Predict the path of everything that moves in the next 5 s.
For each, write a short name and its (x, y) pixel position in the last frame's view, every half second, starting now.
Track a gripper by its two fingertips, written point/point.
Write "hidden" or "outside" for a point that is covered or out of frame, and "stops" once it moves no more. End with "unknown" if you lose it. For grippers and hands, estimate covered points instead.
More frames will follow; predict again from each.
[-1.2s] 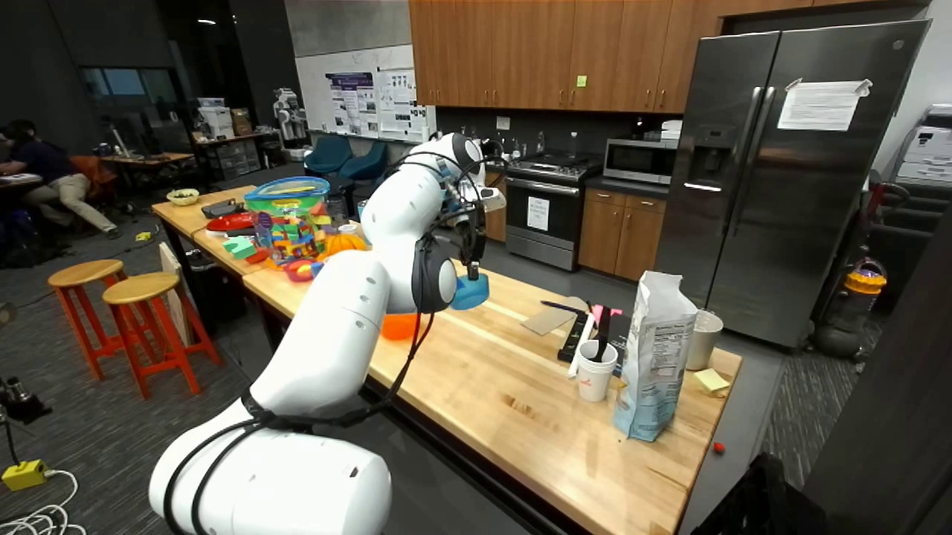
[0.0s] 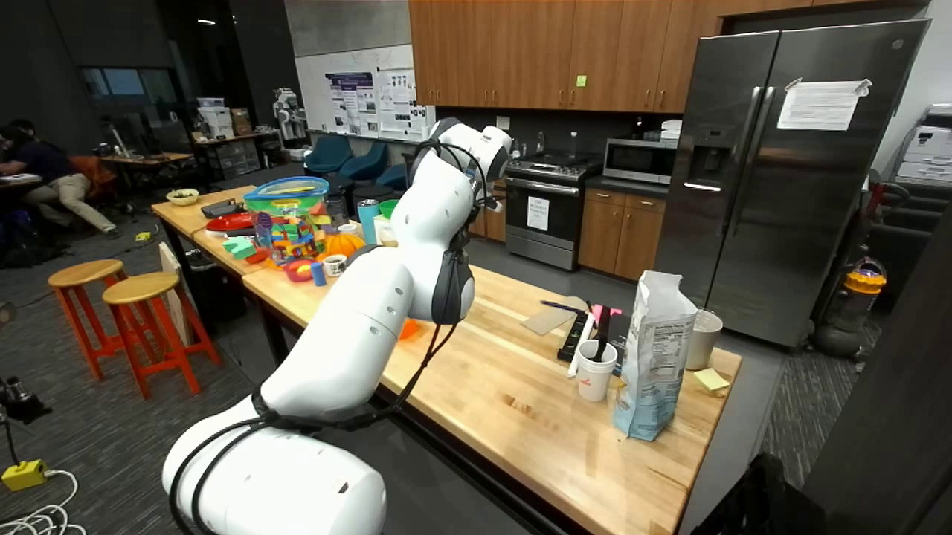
gripper: (439, 261)/(439, 261) (441, 262)/(441, 261) (442, 268)/(441, 268) (441, 271)/(440, 270) (434, 277)/(433, 277) (461, 283)/(460, 283) (460, 286)/(459, 286) (450, 287)/(450, 287) (437, 288)/(436, 288) (440, 301)/(439, 300) (454, 310)/(454, 310)

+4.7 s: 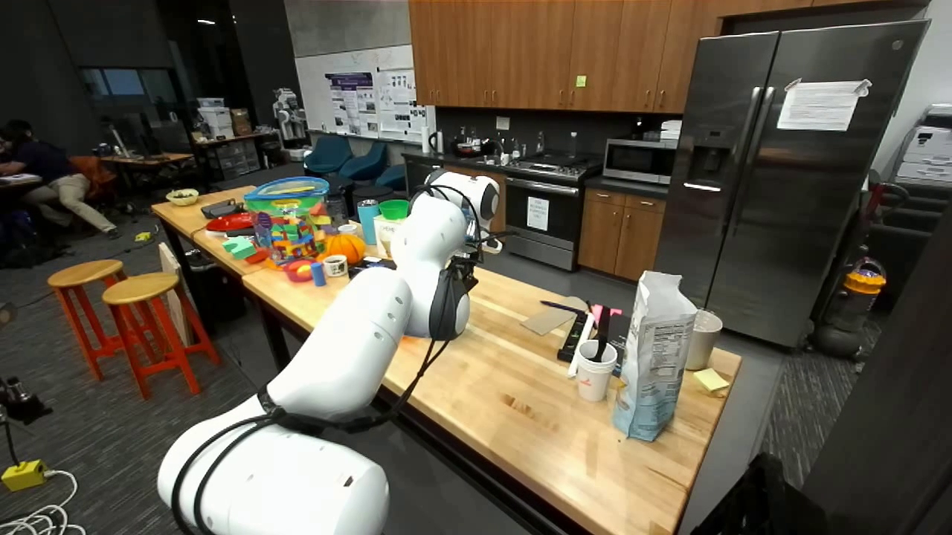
gripper: (449, 309)/(448, 308) (457, 309)/(456, 309) (459, 311)/(452, 310) (463, 304)/(447, 302) (450, 265)/(434, 264) (411, 245)/(394, 245) (376, 242)/(352, 245) (369, 242)/(346, 243) (389, 234)/(371, 231) stops

